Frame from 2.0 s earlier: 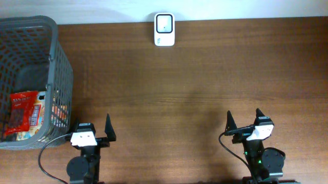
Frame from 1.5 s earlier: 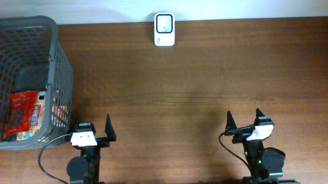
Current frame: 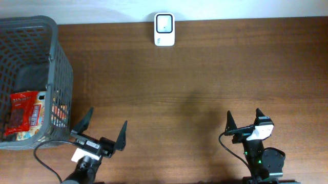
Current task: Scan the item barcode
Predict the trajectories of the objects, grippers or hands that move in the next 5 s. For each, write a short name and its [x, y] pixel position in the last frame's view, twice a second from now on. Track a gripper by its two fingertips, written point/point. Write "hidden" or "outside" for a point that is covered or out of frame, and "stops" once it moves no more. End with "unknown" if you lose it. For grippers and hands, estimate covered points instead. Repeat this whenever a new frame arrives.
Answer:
red snack packet: [21, 112] [21, 112] hidden [21, 112] [21, 112] [21, 112] [21, 112] [21, 112] [21, 112] [22, 112] [37, 85]
robot's left gripper: [93, 108]/[124, 120] [81, 103]/[117, 119] [41, 90]/[82, 89] outside [4, 123]/[27, 100] [0, 126]/[22, 103] outside/[22, 104] [1, 128]/[24, 106] [11, 123]/[32, 108] [13, 112]/[31, 103] [28, 113]/[28, 113]

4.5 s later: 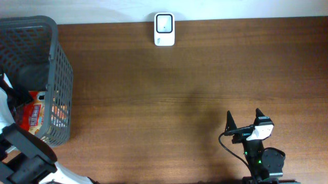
red snack packet: [22, 112] [37, 85] [51, 58] [71, 39] [111, 57] [150, 75] [166, 82] stops
robot's left gripper: [13, 112]/[31, 103] [28, 113]/[28, 113] outside [83, 35]/[83, 35] [163, 72]/[163, 72] [138, 43]/[165, 42] outside/[12, 46] [27, 118]/[49, 103] [30, 120]/[43, 110] [40, 119]/[50, 112] [37, 114]/[51, 105]

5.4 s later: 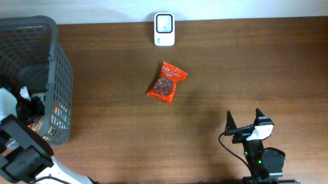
large yellow printed bag: [36, 114] [62, 81] [87, 47] [165, 60] [191, 77] [194, 80] [196, 83] stops
small orange tissue pack: hidden hidden [59, 101] [59, 101] [59, 101] [59, 101] [59, 101] [46, 80] [33, 59] [54, 49] [171, 77]
robot's left gripper: [37, 122]/[47, 116] [28, 99]/[28, 99] [35, 40]/[35, 40] [186, 64]/[186, 64] [180, 75]/[202, 71] [49, 50]/[84, 36] outside/[11, 77] [41, 107]/[53, 89] [56, 103]/[58, 100] [49, 38]/[51, 35] [175, 77]/[181, 78]

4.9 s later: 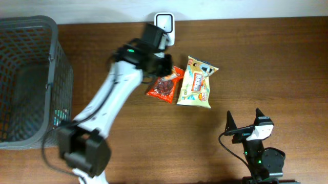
small orange tissue pack: [169, 75] [178, 84] [180, 86] stops
small teal tissue pack: [60, 119] hidden [60, 119] [60, 119] [49, 106] [16, 69] [134, 49] [194, 78] [197, 81] stops
robot's left gripper: [164, 69]/[167, 68] [146, 59]/[171, 58] outside/[16, 67] [32, 120]/[50, 108] [57, 120]/[63, 115] [13, 68]/[13, 68] [129, 35]/[129, 35] [184, 71]/[197, 76] [119, 36]/[148, 35] [76, 46]/[105, 38] [112, 72]/[138, 69]
robot's right gripper: [229, 112]/[255, 109] [229, 112]/[255, 109] [229, 112]/[255, 109] [229, 112]/[255, 109] [229, 112]/[255, 109] [229, 112]/[255, 109] [229, 112]/[255, 109] [229, 112]/[255, 109] [229, 112]/[255, 109] [229, 112]/[255, 109] [218, 117]/[241, 108]

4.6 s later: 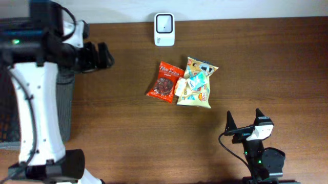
large yellow printed bag: [196, 83] [196, 83] [196, 83] [196, 83] [198, 85] [204, 92] stops
small teal tissue pack: [197, 81] [197, 81] [197, 81] [197, 81] [197, 85] [198, 93] [199, 91] [197, 81] hidden hidden [325, 64]
robot's left gripper: [85, 68]/[113, 61] [112, 72]/[138, 69] stops
robot's right gripper: [229, 112]/[255, 109] [213, 124]/[233, 107] [222, 90]/[247, 79] [192, 68]/[207, 66] [199, 79]/[201, 78] [198, 87]/[215, 82] [196, 97]/[203, 95] [199, 58]/[199, 58] [175, 21]/[175, 21] [173, 19]/[173, 18] [318, 49]/[318, 49]

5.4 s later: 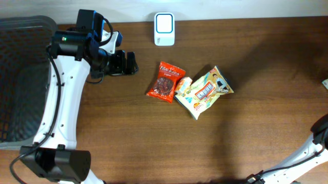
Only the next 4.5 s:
small orange tissue pack: [183, 85] [183, 85] [183, 85] [182, 81] [177, 77] hidden hidden hidden hidden hidden
robot's right gripper: outside [233, 37]/[244, 47] [176, 82]/[192, 87] [186, 89]/[186, 89] [180, 72]/[180, 72] [181, 45]/[181, 45] [173, 11]/[173, 11] [168, 24]/[168, 24] [302, 39]/[302, 40] outside

